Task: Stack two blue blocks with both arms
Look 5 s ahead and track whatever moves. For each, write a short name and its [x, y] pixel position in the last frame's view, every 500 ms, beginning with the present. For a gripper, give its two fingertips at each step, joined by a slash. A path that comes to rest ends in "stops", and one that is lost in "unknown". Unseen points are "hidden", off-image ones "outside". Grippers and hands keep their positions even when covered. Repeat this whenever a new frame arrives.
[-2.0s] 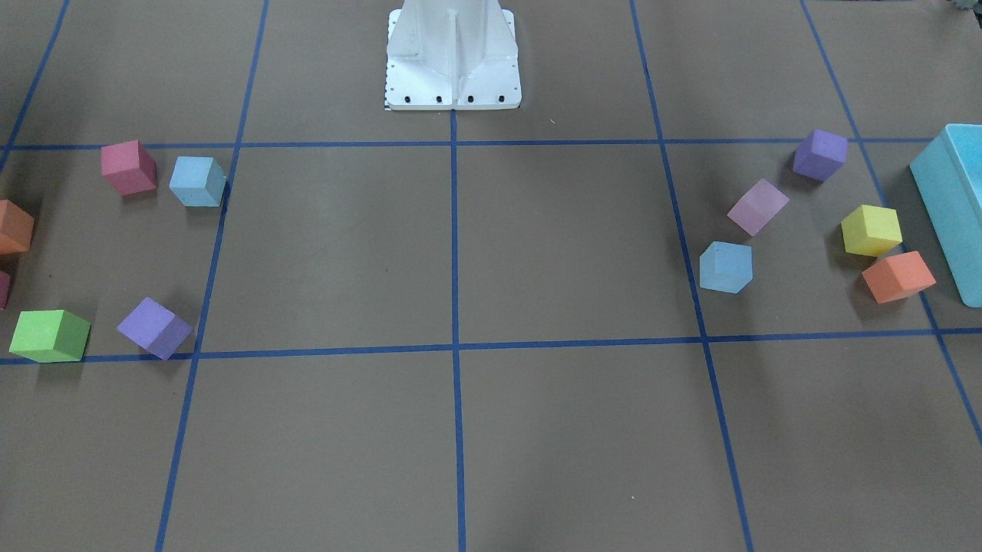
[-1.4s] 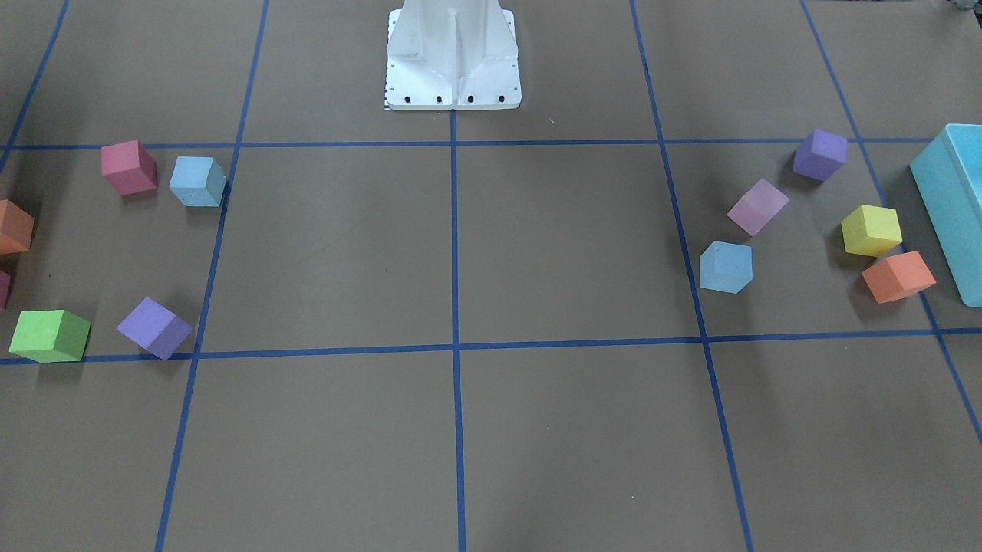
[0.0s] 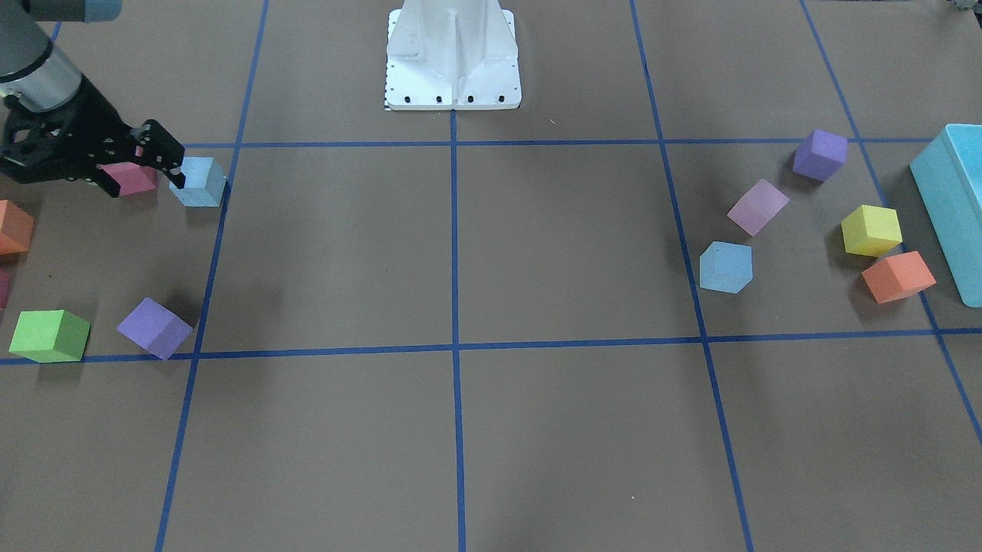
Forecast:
light blue block: [198, 181] [198, 181] [198, 181] [198, 181] [198, 181] [198, 181] [199, 181] [202, 182] [204, 182] [210, 182] [227, 188]
robot's right gripper: [180, 185]/[119, 193] [223, 174]/[166, 178] [218, 165]/[162, 167] [222, 169]/[167, 169] [218, 173]/[163, 173] [218, 178]/[163, 177] [223, 186]/[170, 187] [228, 185]/[178, 186] [232, 188]/[190, 188] [230, 189]/[196, 188] [239, 189]/[208, 190]

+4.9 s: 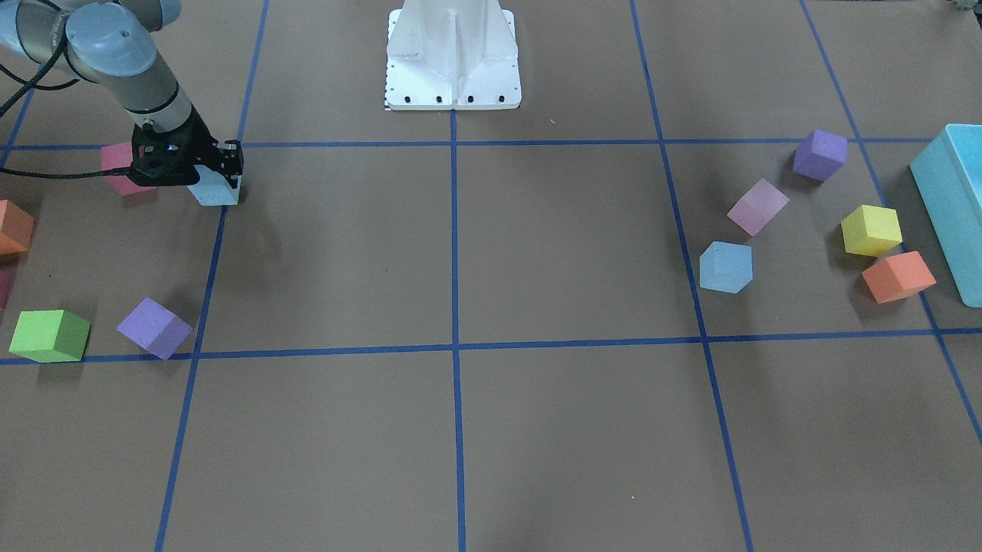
light blue block: [215, 182] [280, 210] [345, 238] [389, 253] [425, 262] [445, 269] [449, 273] stops
robot's right gripper: [235, 187]/[204, 188] [286, 208]/[254, 209] [364, 238]/[329, 239] [413, 266]/[378, 268] [446, 268]/[412, 272] [465, 282]/[433, 284] [471, 284]/[439, 284] [469, 285]/[437, 285] [474, 285]/[429, 285] [439, 315]/[379, 318] [169, 381]/[94, 393]

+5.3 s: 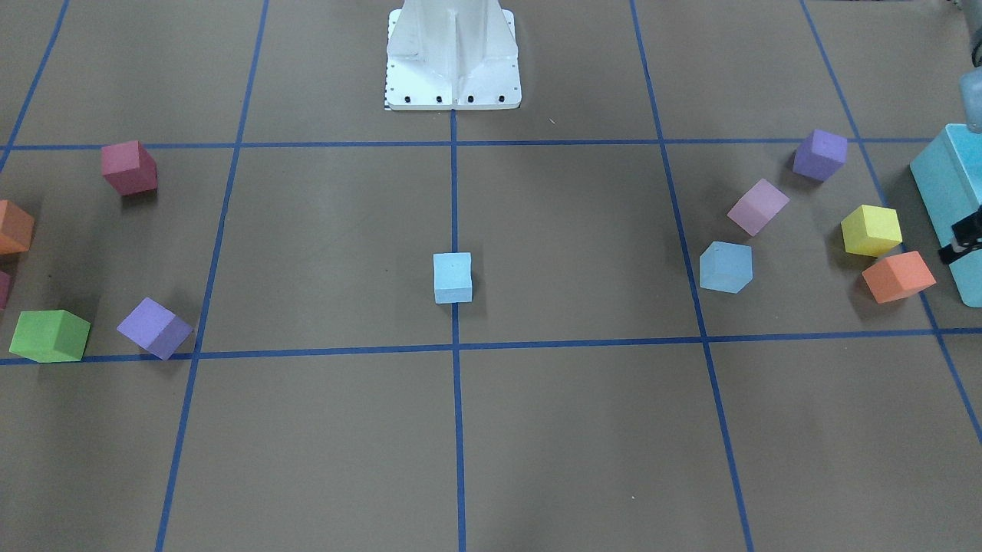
light blue block: [726, 267] [726, 267] [726, 267] [726, 267] [726, 267] [726, 267] [725, 267] [725, 267] [724, 267] [718, 268] [661, 255]
robot's left gripper: outside/[947, 259] [879, 279]/[825, 268] [804, 284]/[751, 275] [764, 281]/[713, 274] [763, 277]/[712, 271] [762, 271]/[712, 265] [754, 268]/[704, 262] [748, 269]/[700, 262] [739, 273]/[701, 268] [732, 275]/[700, 270] [714, 271]/[682, 266]

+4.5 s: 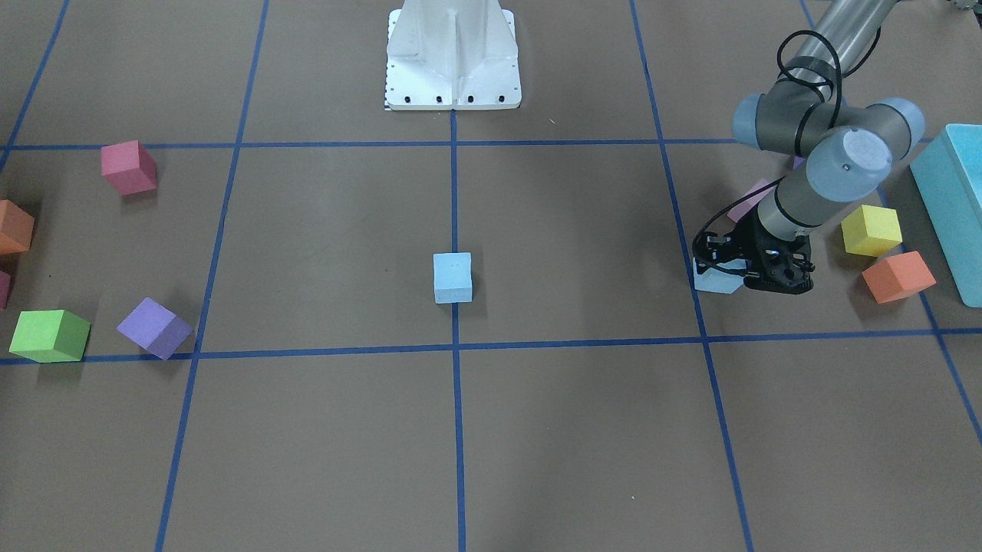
light blue block: [720, 268] [662, 255] [605, 242] [550, 238] [497, 245] [455, 251] stops
robot's left gripper: [732, 275]/[700, 270] [715, 272]/[683, 266] [645, 247]/[608, 244] [553, 235]/[515, 233] [492, 249]/[454, 248] [479, 263]/[442, 262] [480, 273]/[444, 270] [475, 267]/[439, 264] [472, 263]/[437, 261] [473, 261]/[435, 259] [482, 257]/[425, 253]

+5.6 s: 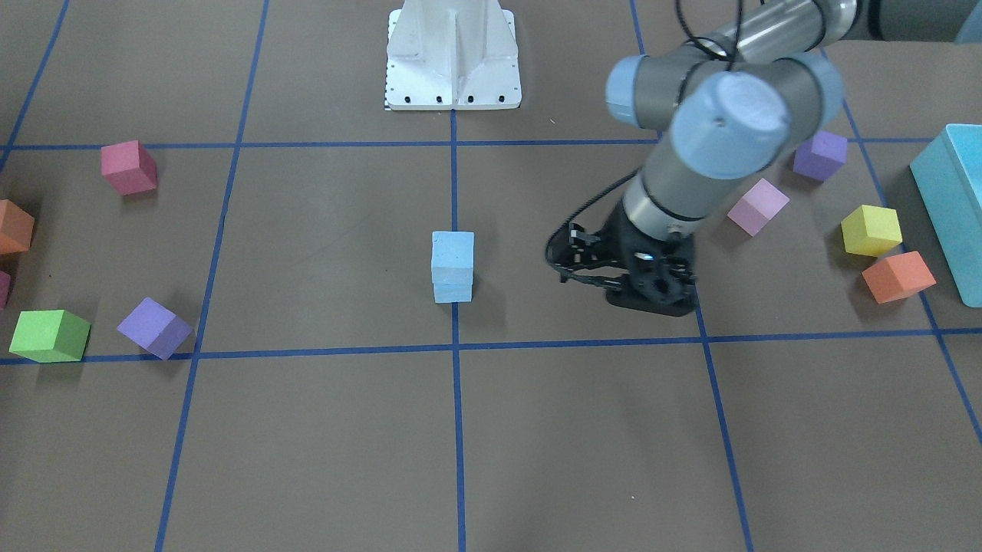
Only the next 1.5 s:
robot's left gripper: [626, 287]/[564, 275] [898, 289]/[833, 268] outside outside

